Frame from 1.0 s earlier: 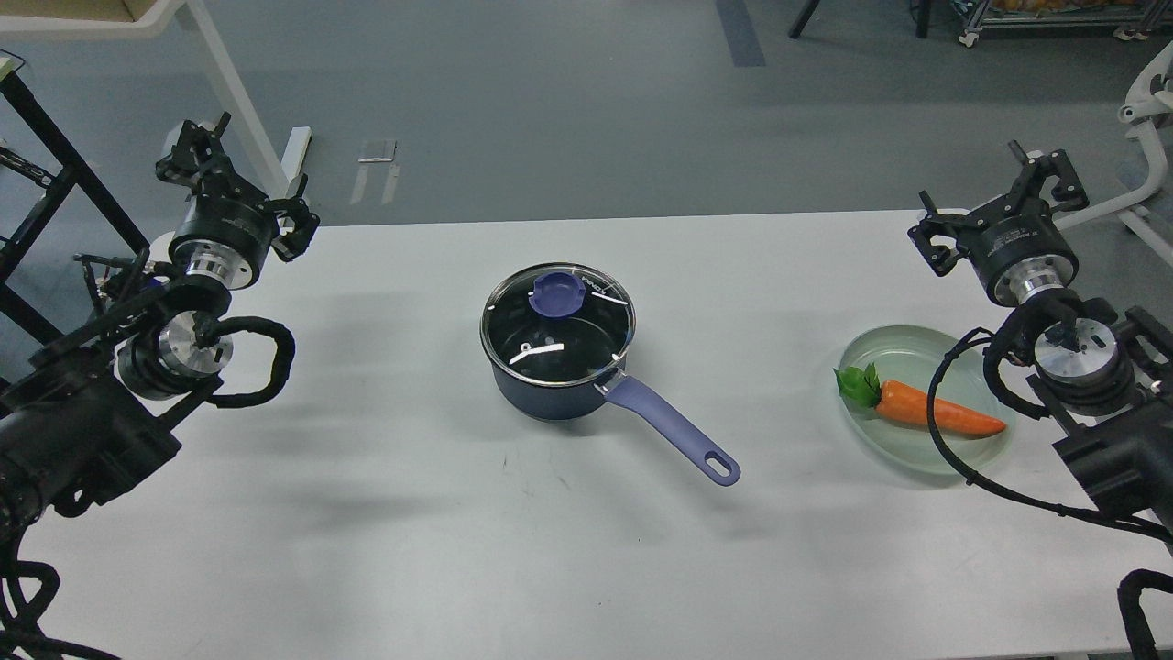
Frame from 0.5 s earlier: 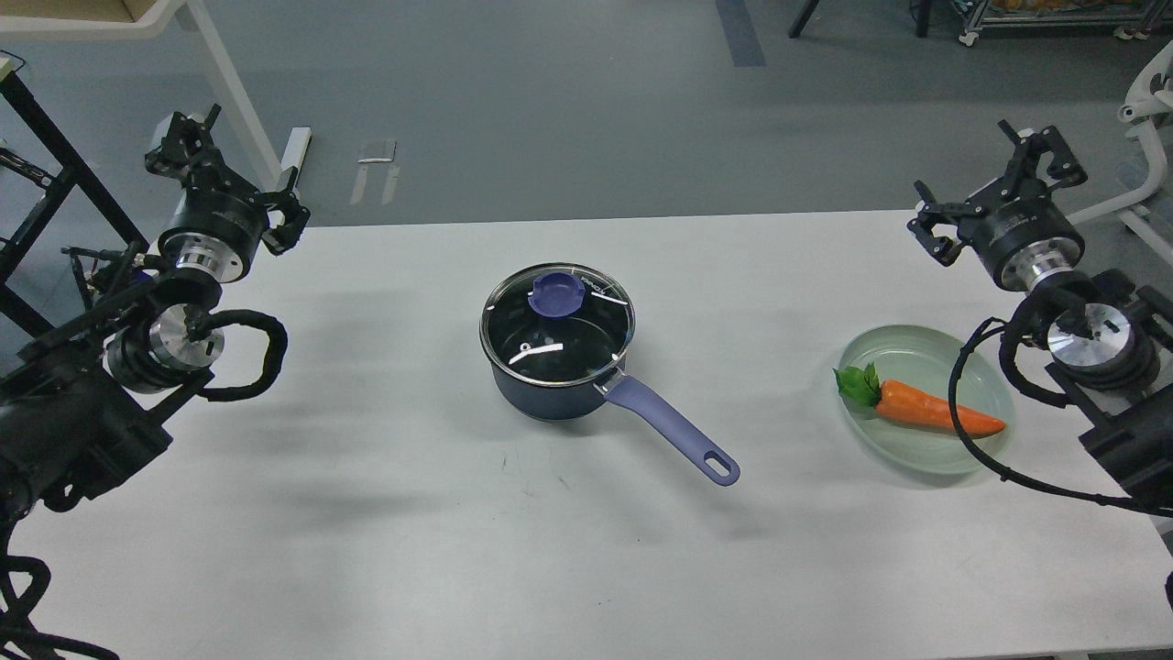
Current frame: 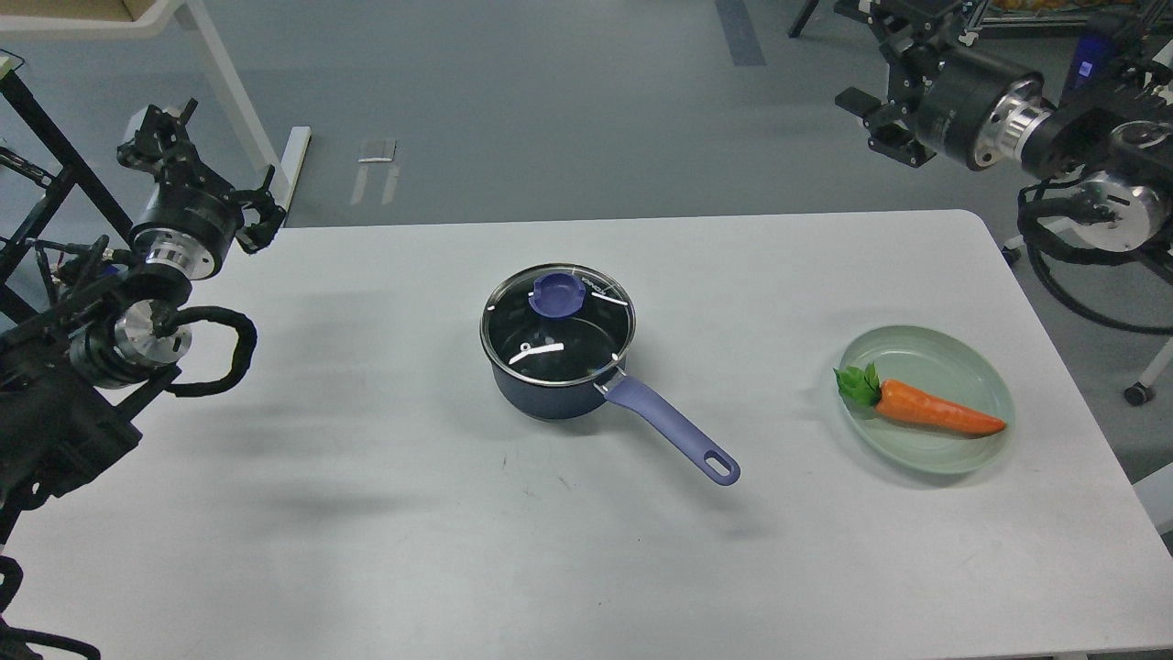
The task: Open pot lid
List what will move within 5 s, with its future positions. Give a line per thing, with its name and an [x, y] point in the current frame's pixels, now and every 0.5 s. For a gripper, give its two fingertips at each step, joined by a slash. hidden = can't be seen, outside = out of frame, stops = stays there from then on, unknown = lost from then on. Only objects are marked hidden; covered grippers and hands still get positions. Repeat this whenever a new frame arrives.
robot's left gripper: [184, 106]/[257, 165] [152, 98]/[229, 158] [148, 98]/[224, 159] [140, 97]/[217, 158] [138, 98]/[214, 160] [193, 90]/[260, 158] [432, 51]/[425, 111] [559, 259]/[510, 222] [576, 300]/[531, 250] [601, 323]/[560, 268] [595, 314]/[553, 260]
robot's right gripper: [838, 4]/[838, 90] [636, 251]/[696, 259] [633, 409]/[678, 381] [632, 437]/[662, 415] [648, 429]/[668, 415] [651, 426]/[665, 416] [656, 427]/[669, 419] stops

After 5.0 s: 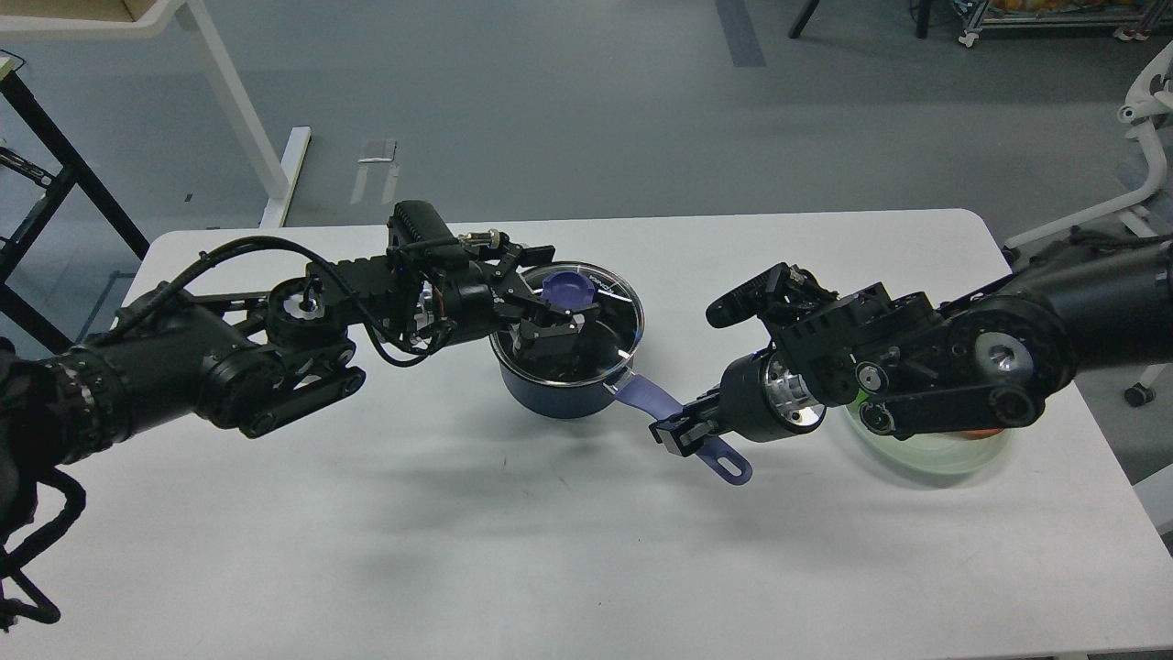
glass lid with blue knob: [566, 323] [566, 323] [566, 325] [522, 300] [474, 277] [385, 317] [303, 369] [274, 389] stops
robot's left gripper: [595, 313]/[553, 259] [601, 318]/[564, 270] [596, 317]/[565, 278] [591, 304]/[569, 276] [503, 251]/[478, 227] [288, 323]/[259, 302] [287, 377]/[247, 350] [286, 341]/[225, 315] [261, 201]/[197, 201] [210, 87]/[173, 132] [228, 51]/[246, 125]
robot's right gripper: [659, 432]/[671, 423] [657, 431]/[669, 423] [657, 431]/[669, 423] [657, 429]/[669, 420] [660, 427]/[672, 418] [657, 421]/[669, 413] [655, 418]/[668, 410] [654, 418]/[670, 406] [642, 422]/[688, 391] [607, 316]/[668, 293] [695, 41]/[728, 97]

